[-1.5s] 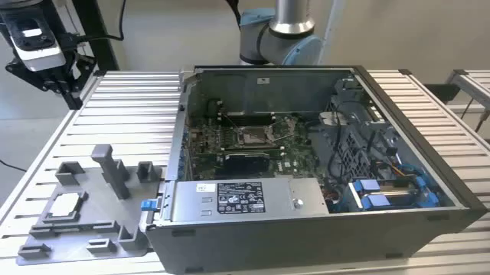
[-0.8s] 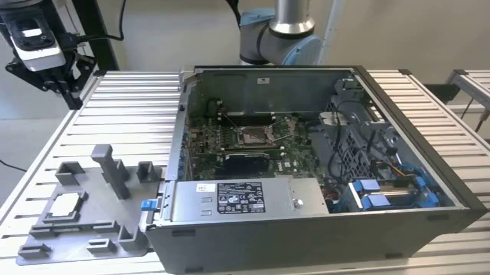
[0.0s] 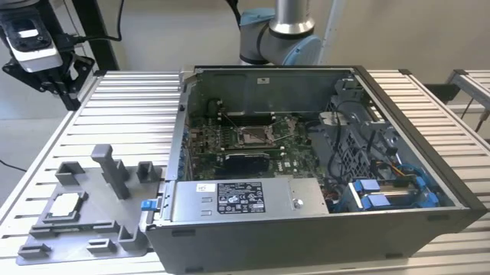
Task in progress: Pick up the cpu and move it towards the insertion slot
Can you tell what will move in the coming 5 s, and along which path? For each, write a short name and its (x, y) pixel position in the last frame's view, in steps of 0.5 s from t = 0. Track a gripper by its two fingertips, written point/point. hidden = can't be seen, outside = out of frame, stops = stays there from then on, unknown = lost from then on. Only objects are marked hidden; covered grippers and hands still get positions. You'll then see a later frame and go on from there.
gripper: (80, 107)/(80, 107) (77, 109)/(77, 109) (74, 111)/(74, 111) (71, 113)/(71, 113) (67, 115)/(67, 115) (64, 117)/(64, 117) (61, 119)/(61, 119) (58, 122)/(58, 122) (55, 124)/(55, 124) (52, 126)/(52, 126) (49, 127)/(49, 127)

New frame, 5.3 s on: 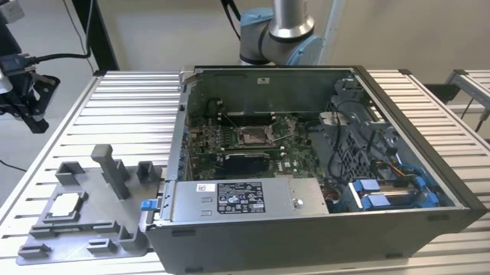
gripper: (48, 128)/(48, 128) (45, 130)/(45, 130) (43, 131)/(43, 131) (39, 134)/(39, 134) (38, 135)/(38, 135) (39, 135)/(39, 135) (39, 135)/(39, 135) (63, 127)/(4, 131) stops

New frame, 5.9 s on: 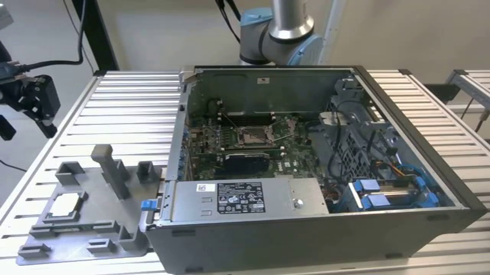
gripper: (64, 128)/(5, 132) (65, 131)/(7, 134) (67, 133)/(9, 137) (69, 136)/(12, 140) (71, 139)/(14, 143) (72, 141)/(16, 145) (72, 141)/(16, 145) (72, 142)/(17, 145) (74, 144)/(18, 148) (73, 147)/(18, 151) (74, 151)/(21, 155)

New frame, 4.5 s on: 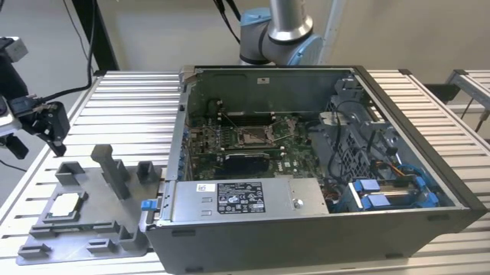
gripper: (73, 147)/(18, 151) (74, 151)/(21, 155) (76, 155)/(23, 159) (77, 159)/(25, 163) (78, 164)/(25, 168) (78, 168)/(26, 172) (79, 173)/(27, 177) (80, 176)/(28, 180) (81, 178)/(30, 183) (83, 181)/(32, 185) (84, 184)/(34, 188)

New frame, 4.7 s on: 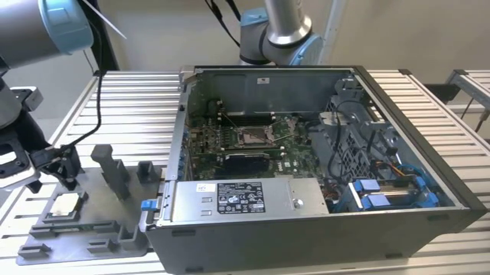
gripper: (83, 182)/(33, 186) (84, 185)/(35, 189) (85, 187)/(36, 191) (87, 189)/(38, 193) (87, 191)/(39, 195) (88, 193)/(40, 197) (89, 195)/(41, 199) (89, 197)/(42, 201) (90, 198)/(43, 202) stops

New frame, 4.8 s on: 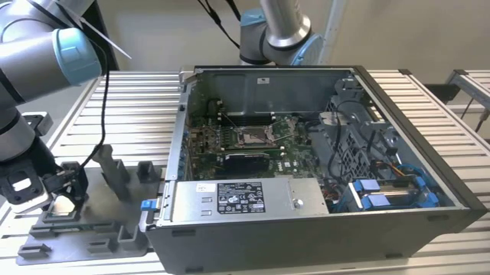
gripper: (90, 200)/(43, 205) (90, 200)/(43, 205) (90, 200)/(43, 205) (70, 206)/(70, 206) (70, 206)/(70, 206) (70, 206)/(70, 206) (70, 206)/(70, 206) (70, 206)/(70, 206) (70, 206)/(70, 206) (69, 205)/(69, 205) (66, 202)/(66, 202)

